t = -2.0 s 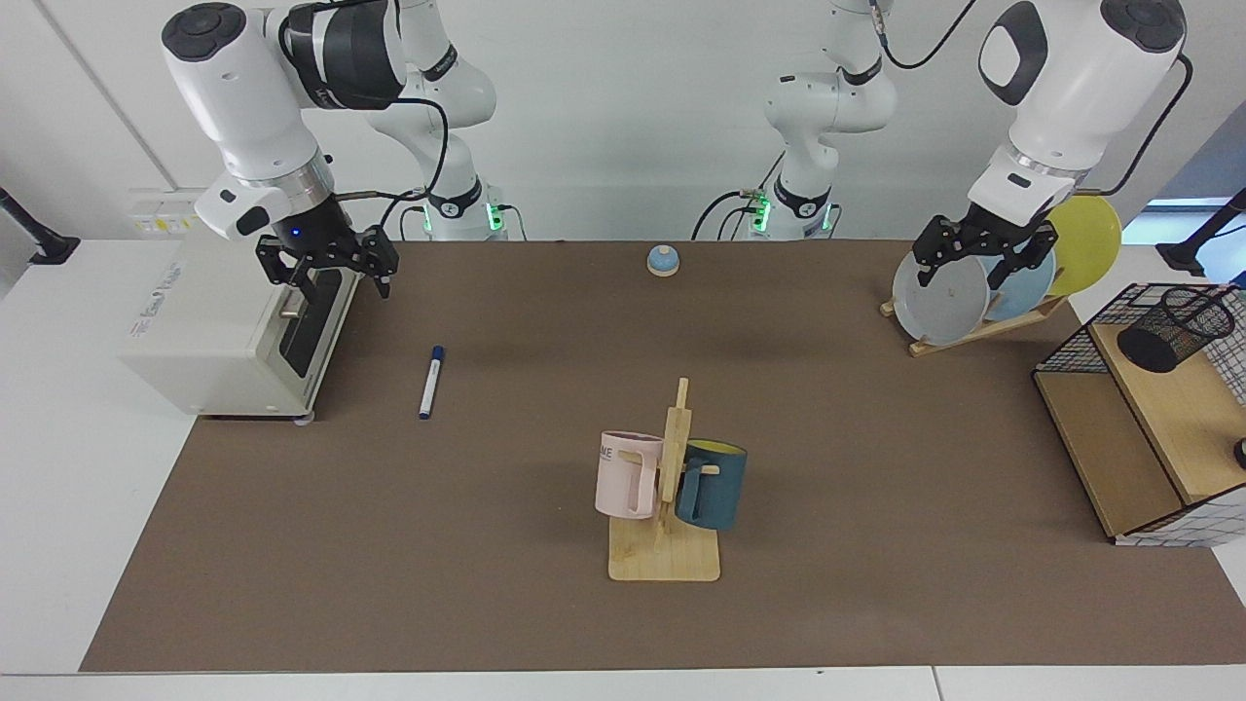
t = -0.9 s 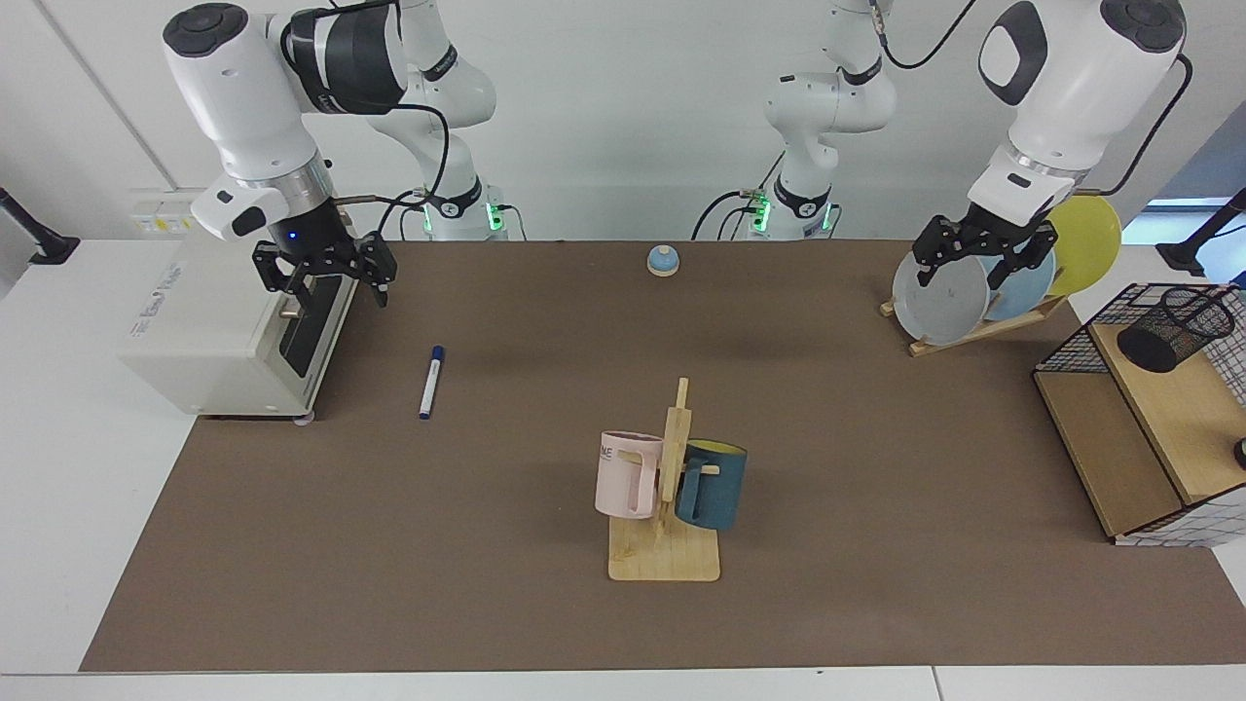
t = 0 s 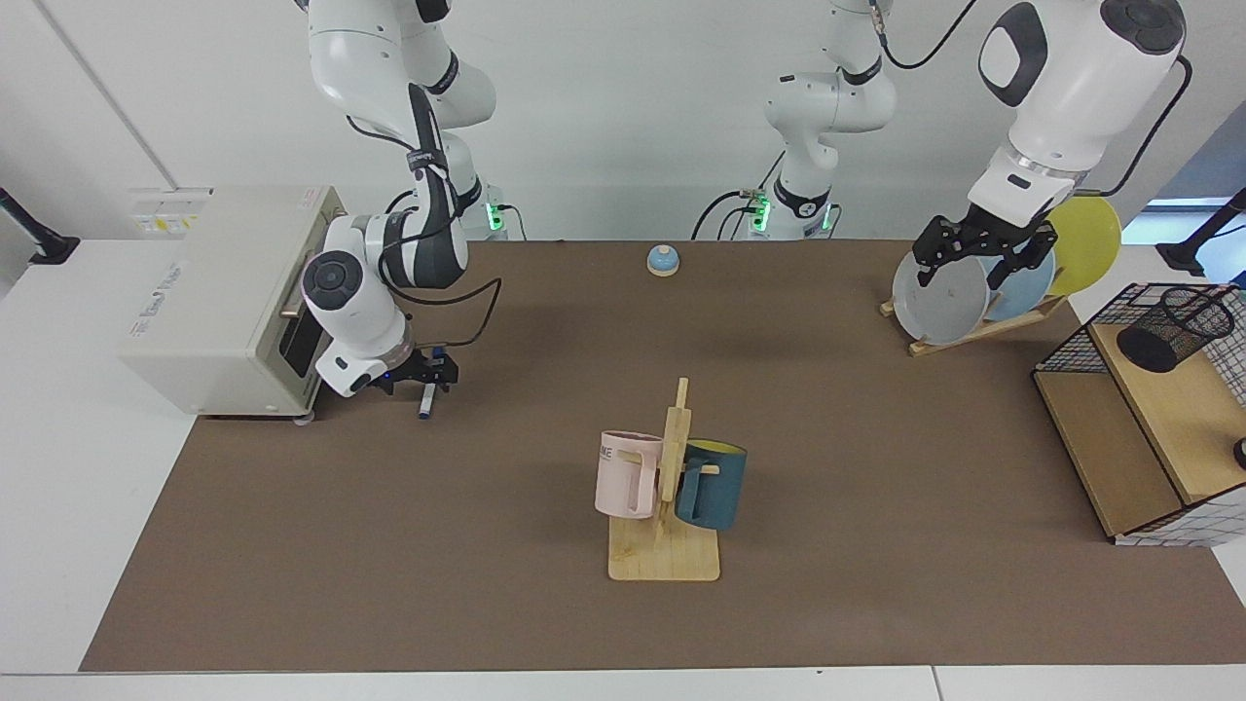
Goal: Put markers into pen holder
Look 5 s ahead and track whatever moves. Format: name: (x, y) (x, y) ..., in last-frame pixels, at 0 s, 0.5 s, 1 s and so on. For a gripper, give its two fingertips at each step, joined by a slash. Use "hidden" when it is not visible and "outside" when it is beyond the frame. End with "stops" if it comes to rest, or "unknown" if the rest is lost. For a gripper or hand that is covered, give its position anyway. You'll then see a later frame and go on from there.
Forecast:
white marker with blue cap: (430, 382) (430, 382) (430, 382) (428, 378) (490, 331) (589, 289) (673, 282) (696, 281) (713, 277) (715, 279) (729, 284)
robot's left gripper: (924, 283)/(990, 286) (923, 283)/(989, 286) (911, 283)/(977, 287) (898, 272)/(963, 298) (873, 260)/(928, 298) (866, 245)/(920, 283) (824, 231)/(870, 272) (792, 245)/(811, 287) (749, 253)/(754, 293) (739, 276)/(739, 285) (753, 280)/(754, 288)
robot's right gripper: (394, 391)/(446, 389) (397, 395)/(447, 394) (410, 401)/(437, 400) (423, 398)/(432, 397) (487, 337)/(494, 340) (561, 304)/(565, 310) (661, 294)/(662, 301) (683, 291)/(683, 299) (691, 286)/(692, 293) (692, 289)/(693, 297) (674, 278)/(685, 311)

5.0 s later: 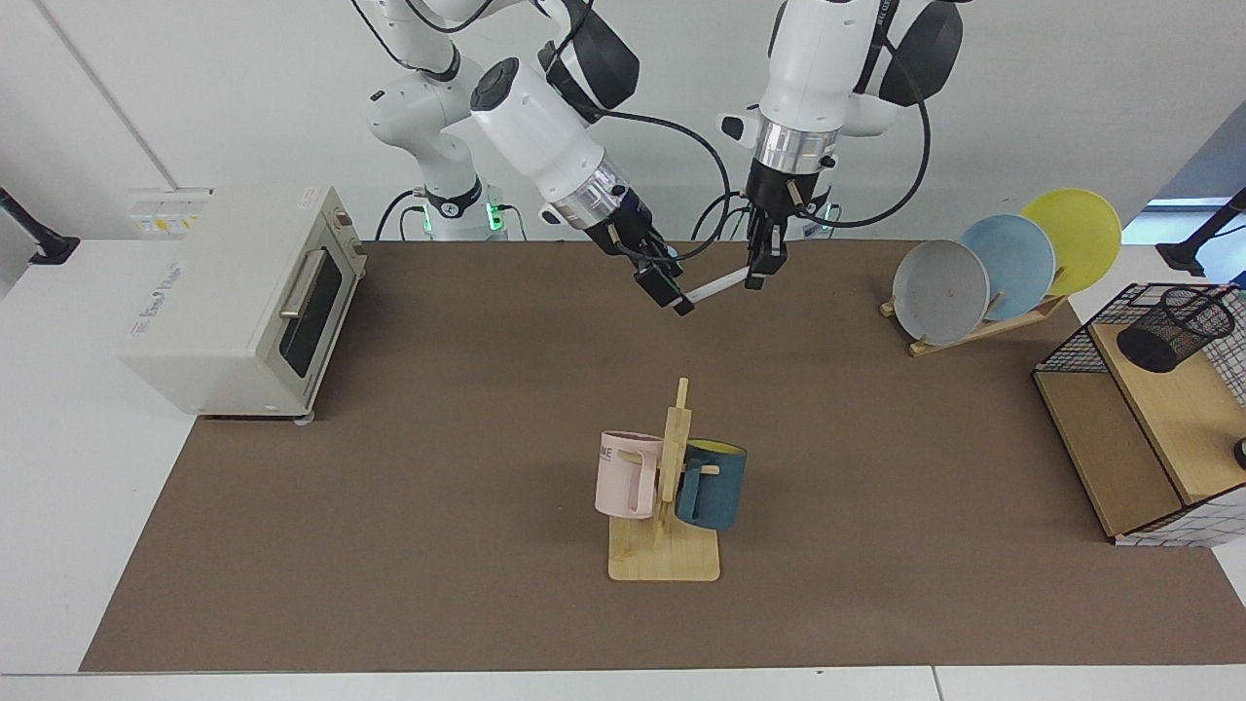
white marker with blue cap: (722, 282) (845, 310) (955, 319) (1035, 307) (1140, 278) (1224, 301) (1238, 309) (1231, 307) (1200, 307) (1184, 333) (1184, 335)
robot's left gripper: (749, 280)/(751, 288) (869, 302)/(875, 310) (981, 300)/(990, 307) (1055, 284)/(1066, 291) (1167, 247)/(1180, 253) outside outside outside outside (1235, 257)/outside (1141, 272)/(1189, 320)
robot's right gripper: (677, 278)/(687, 310) (549, 302)/(590, 326) (426, 311)/(480, 320) (333, 288)/(396, 282) (337, 289)/(401, 280) (325, 294)/(391, 287) stops

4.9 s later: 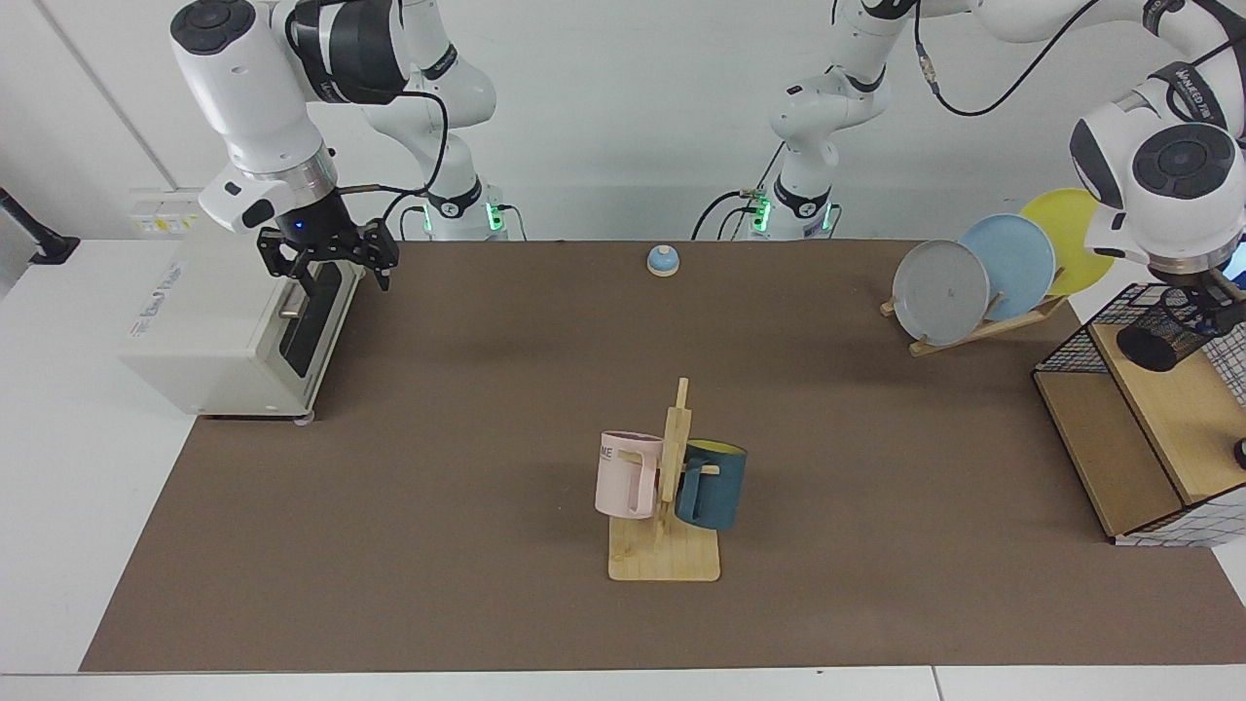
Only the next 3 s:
robot's left gripper: (1172, 267)/(1219, 318) (1066, 288)/(1121, 329) (1010, 310)/(1073, 336) (974, 338)/(1039, 346) (920, 307)/(985, 307) (898, 290)/(964, 291) (919, 287)/(986, 287)

